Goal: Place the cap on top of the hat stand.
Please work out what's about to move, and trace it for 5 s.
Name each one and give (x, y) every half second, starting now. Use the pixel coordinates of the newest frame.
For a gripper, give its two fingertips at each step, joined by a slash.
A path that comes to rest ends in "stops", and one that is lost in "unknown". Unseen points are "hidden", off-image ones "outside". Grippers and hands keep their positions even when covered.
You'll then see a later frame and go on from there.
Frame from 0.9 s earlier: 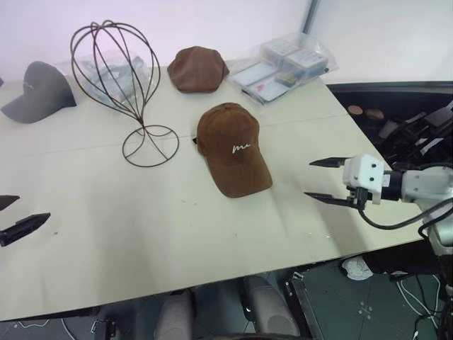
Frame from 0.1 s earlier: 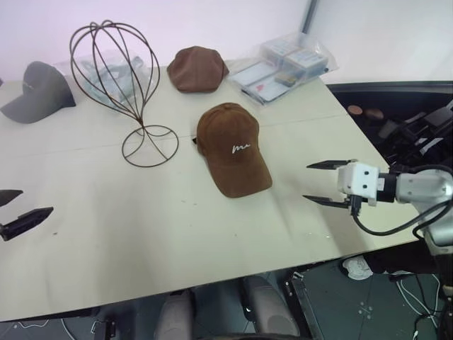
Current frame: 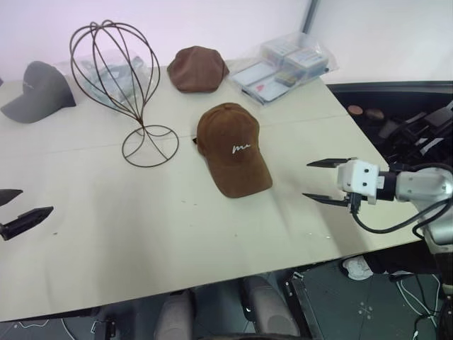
brown baseball cap with white lettering: (233, 149) (233, 149) (233, 149) (233, 149) (224, 149) (219, 150) (215, 148) (212, 147) hidden hidden (71, 1)
left gripper: (23, 191)/(54, 208) (31, 193)/(61, 210) (39, 195)/(68, 212) (53, 193)/(81, 211) (53, 187)/(81, 205) (53, 185)/(82, 203) (53, 184)/(84, 201) (54, 184)/(86, 200) outside outside outside
right gripper: (306, 165)/(302, 193) (289, 166)/(286, 192) (273, 166)/(270, 191) (268, 176)/(266, 198) (261, 171)/(259, 189) (250, 171)/(249, 187) (238, 173)/(239, 185) (215, 151)/(217, 154) (173, 88)/(175, 90) (130, 25)/(132, 26) (96, 6)/(98, 11)

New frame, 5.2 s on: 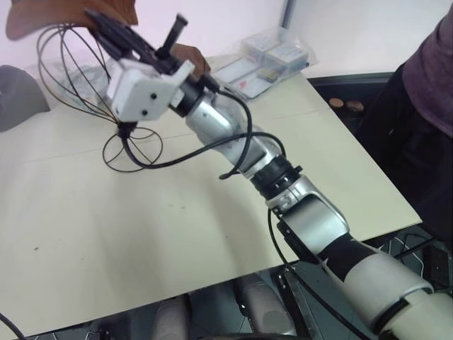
brown baseball cap with white lettering: (71, 1) (72, 27) (81, 41) (84, 55) (87, 68) (87, 70) (84, 68) (76, 67) (83, 72) (89, 76) (102, 78)
left gripper: outside outside outside outside outside outside outside (5, 94)/(25, 120) (10, 99)/(34, 118) (16, 103)/(43, 117) (16, 110)/(48, 118)
right gripper: (84, 10)/(86, 18) (76, 55)/(78, 63) (79, 78)/(81, 85) (84, 84)/(84, 110) (83, 86)/(85, 120) (79, 89)/(81, 119) (72, 104)/(75, 111) (59, 110)/(62, 115) (73, 136)/(80, 145) (88, 162)/(97, 176) (137, 149)/(142, 172)

